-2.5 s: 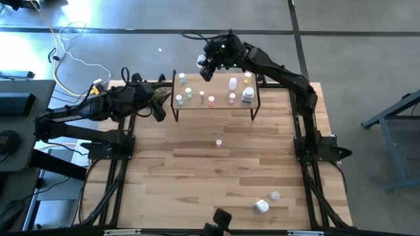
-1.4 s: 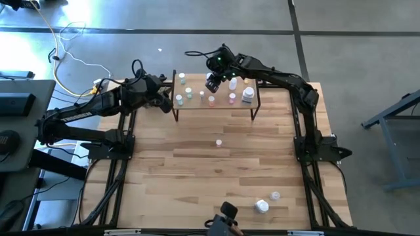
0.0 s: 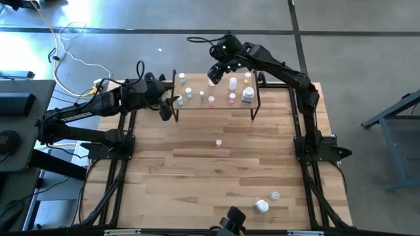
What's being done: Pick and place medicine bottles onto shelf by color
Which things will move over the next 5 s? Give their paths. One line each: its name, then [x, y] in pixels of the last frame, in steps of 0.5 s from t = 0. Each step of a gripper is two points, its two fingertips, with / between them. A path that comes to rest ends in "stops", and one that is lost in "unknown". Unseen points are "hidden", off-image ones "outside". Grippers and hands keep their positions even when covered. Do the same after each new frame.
robot's left gripper: [175, 87]/[179, 95] [175, 95]/[178, 103] [174, 97]/[177, 106] [176, 103]/[178, 112] [182, 110]/[182, 119] [196, 123]/[196, 132] [209, 129]/[209, 137] [218, 131]/[218, 139] [220, 136]/[222, 143] [220, 136]/[221, 144] [220, 139]/[221, 147]
robot's right gripper: [209, 73]/[215, 67] [206, 93]/[212, 85] [212, 114]/[217, 105] [221, 132]/[227, 122] [234, 138]/[241, 130] [244, 133]/[251, 126] [252, 122]/[259, 115] [253, 118]/[260, 111] stops

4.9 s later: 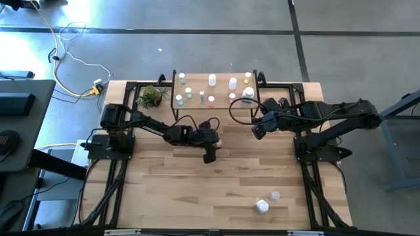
pink bottle with white cap: [219, 143] [219, 143] [218, 141] [214, 128] [203, 99] [188, 70] [182, 65] [184, 64] [191, 73] [194, 79] [191, 78]
robot's left gripper: [219, 139]/[221, 147] [220, 140]/[221, 146] [220, 141]/[221, 145] [221, 131]/[222, 136] [204, 96]/[207, 101] [186, 67]/[190, 71] [182, 60]/[185, 64] [189, 61]/[192, 64] [195, 70]/[197, 74] [196, 77]/[198, 80] [194, 75]/[195, 79]

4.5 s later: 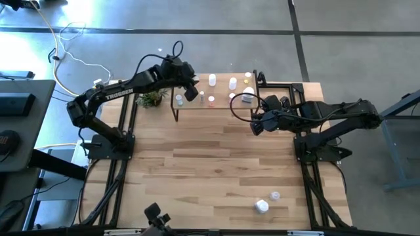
robot's left gripper: [196, 77]/[198, 80] [194, 75]/[195, 79] [190, 78]/[191, 81] [188, 80]/[190, 83] [188, 80]/[190, 84] [188, 79]/[190, 85] [186, 76]/[189, 83] [188, 75]/[191, 82] [191, 67]/[194, 74] [197, 81]/[199, 89] [207, 110]/[207, 118]
robot's right gripper: [252, 113]/[260, 107] [251, 113]/[259, 107] [252, 112]/[260, 106] [251, 112]/[259, 106] [251, 112]/[259, 106] [251, 112]/[259, 106] [251, 112]/[259, 106] [251, 112]/[259, 106] [251, 112]/[259, 106] [251, 123]/[258, 117] [258, 138]/[264, 131]

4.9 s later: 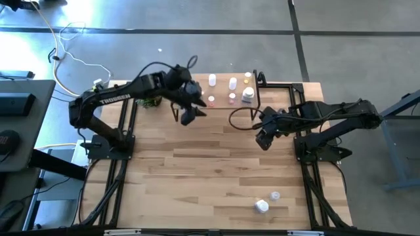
robot's left gripper: [206, 106]/[206, 114] [208, 128]/[209, 136] [202, 144]/[204, 153] [202, 145]/[204, 154] [203, 144]/[205, 153] stops
robot's right gripper: [256, 136]/[262, 129] [264, 151]/[268, 141] [279, 172]/[283, 160] [280, 189]/[284, 178] [281, 204]/[285, 194] [281, 211]/[284, 202] [283, 201]/[285, 189] [278, 202]/[279, 189] [276, 202]/[277, 190] [274, 201]/[276, 190] [275, 199]/[276, 193]

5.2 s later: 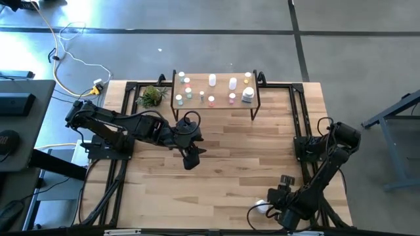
small white bottle: hidden hidden [272, 201] [265, 186] [258, 161] [251, 132] [249, 105] [252, 81] [252, 71] stops
robot's left gripper: [203, 141]/[206, 150] [204, 141]/[206, 150] [204, 135]/[207, 144] [205, 125]/[208, 133] [204, 117]/[208, 125] [202, 103]/[205, 110] [198, 89]/[202, 96] [205, 82]/[209, 89] [205, 80]/[208, 88] [201, 76]/[206, 83] [201, 76]/[206, 83]
robot's right gripper: [275, 200]/[276, 193] [274, 200]/[275, 195] [275, 198]/[276, 193] [268, 187]/[269, 182] [259, 169]/[261, 164] [251, 142]/[253, 137] [247, 105]/[251, 102] [252, 81]/[256, 78] [251, 74]/[255, 72] stops

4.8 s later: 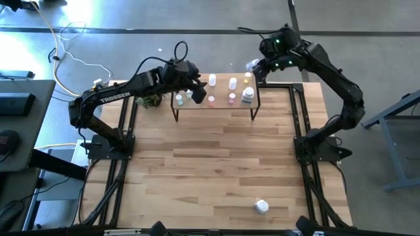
small white bottle: [253, 65] [252, 74] [249, 81] stops
robot's left gripper: [201, 76]/[206, 82] [201, 76]/[206, 83] [200, 77]/[206, 83] [200, 77]/[206, 83] [200, 77]/[205, 83] [200, 77]/[205, 84] [200, 77]/[205, 84] [202, 84]/[206, 91] [204, 87]/[208, 94] [207, 93]/[210, 101] [209, 106]/[212, 113]
robot's right gripper: [253, 68]/[256, 65] [253, 79]/[256, 76] [251, 86]/[254, 82] [251, 87]/[253, 83] [250, 86]/[253, 83] [249, 87]/[254, 82] [248, 80]/[254, 75] [254, 81]/[259, 76] [260, 92]/[266, 87] [263, 120]/[269, 116] [263, 146]/[268, 141]

